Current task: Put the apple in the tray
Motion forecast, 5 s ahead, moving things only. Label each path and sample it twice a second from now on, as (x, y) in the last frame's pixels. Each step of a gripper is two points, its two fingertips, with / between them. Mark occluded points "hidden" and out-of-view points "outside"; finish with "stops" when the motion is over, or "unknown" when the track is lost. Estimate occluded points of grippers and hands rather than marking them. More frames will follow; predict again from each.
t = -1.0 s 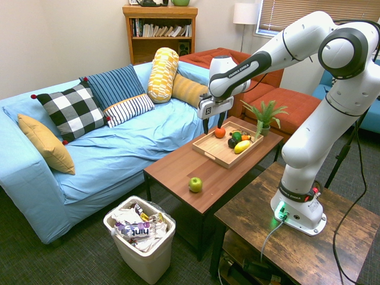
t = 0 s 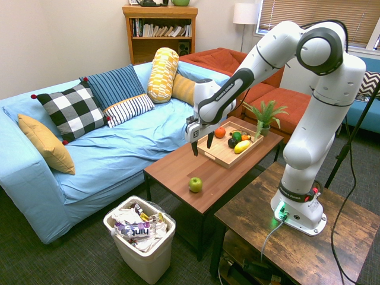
green apple: (195, 185) (195, 185) (195, 185) (195, 185) (195, 185) (196, 183) (200, 157) (204, 136) (208, 134) (210, 137) (211, 141)
robot gripper: (196, 156)/(208, 148) (194, 167)/(207, 159) (193, 179)/(205, 171) (191, 189)/(203, 180) (191, 190)/(202, 182) (190, 189)/(202, 181) (195, 162)/(206, 156) (199, 141)/(210, 135) (202, 138)/(214, 133) (205, 142)/(216, 137) (206, 145)/(217, 140)

